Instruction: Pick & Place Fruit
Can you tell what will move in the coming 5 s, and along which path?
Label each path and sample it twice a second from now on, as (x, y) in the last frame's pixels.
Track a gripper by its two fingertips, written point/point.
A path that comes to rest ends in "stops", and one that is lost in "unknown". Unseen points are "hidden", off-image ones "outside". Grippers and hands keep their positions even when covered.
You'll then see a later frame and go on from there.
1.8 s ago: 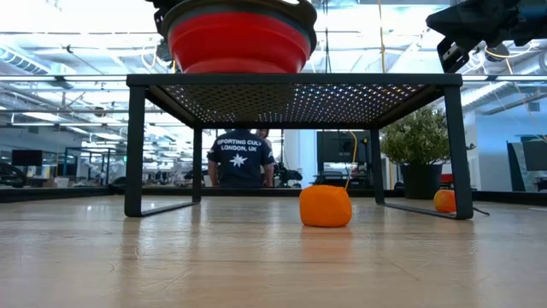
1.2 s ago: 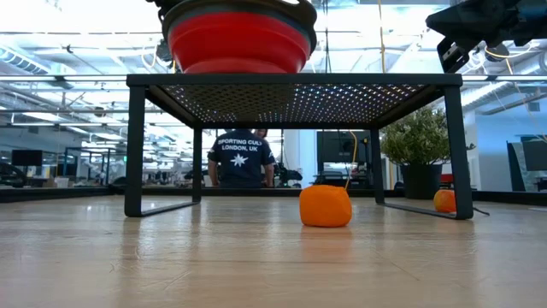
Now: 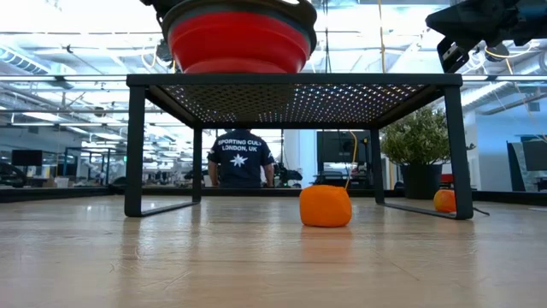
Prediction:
robot's left gripper: (215, 25)/(214, 20) outside outside outside outside (144, 24)/(144, 24) (134, 49)/(134, 49) (125, 67)/(125, 67) (119, 59)/(119, 59) stops
robot's right gripper: (427, 15)/(427, 15) (427, 15)/(427, 15) (427, 15)/(427, 15) (433, 12)/(433, 12) (430, 27)/(430, 27) (430, 56)/(430, 56) (446, 78)/(446, 78) (468, 74)/(468, 74) (506, 91)/(506, 91) (518, 113)/(518, 113) (518, 115)/(512, 122)

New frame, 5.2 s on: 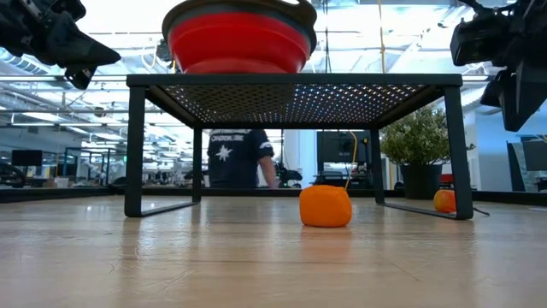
robot's right gripper: (521, 112)/(509, 125) (526, 108)/(507, 128) (519, 109)/(502, 128) (481, 139)/(473, 153) (474, 149)/(466, 164) (470, 175)/(463, 186) (466, 183)/(459, 192) (468, 186)/(462, 195) (457, 180)/(452, 189) (453, 194)/(446, 198) (440, 195)/(434, 198)

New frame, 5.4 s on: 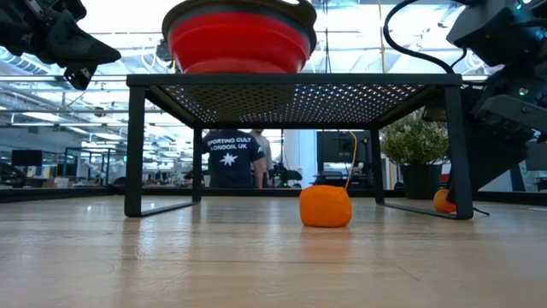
red-orange fruit with stem: (451, 201) (469, 182) (486, 162) (485, 112) (468, 58) hidden hidden hidden hidden hidden hidden
robot's left gripper: (120, 57)/(119, 56) (120, 57)/(119, 56) (120, 57)/(119, 56) (120, 57)/(119, 56) (120, 57)/(119, 56) (120, 57)/(119, 56) (120, 56)/(119, 56) (119, 56)/(119, 56) (123, 41)/(123, 40) (136, 7)/(136, 6) outside
robot's right gripper: (441, 197)/(436, 199) (446, 197)/(443, 199) (474, 166)/(469, 170) (483, 108)/(478, 116) (459, 29)/(452, 41) outside outside outside outside outside outside

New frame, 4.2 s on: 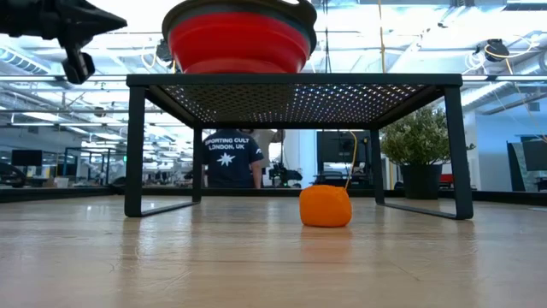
robot's left gripper: (125, 25)/(125, 24) outside outside outside outside outside outside outside outside outside outside

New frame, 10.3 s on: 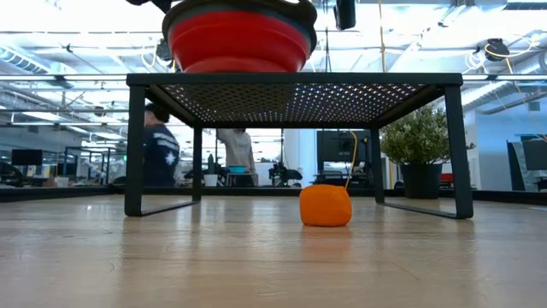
robot's right gripper: outside outside outside outside outside outside outside outside outside outside (281, 8)/(281, 8)

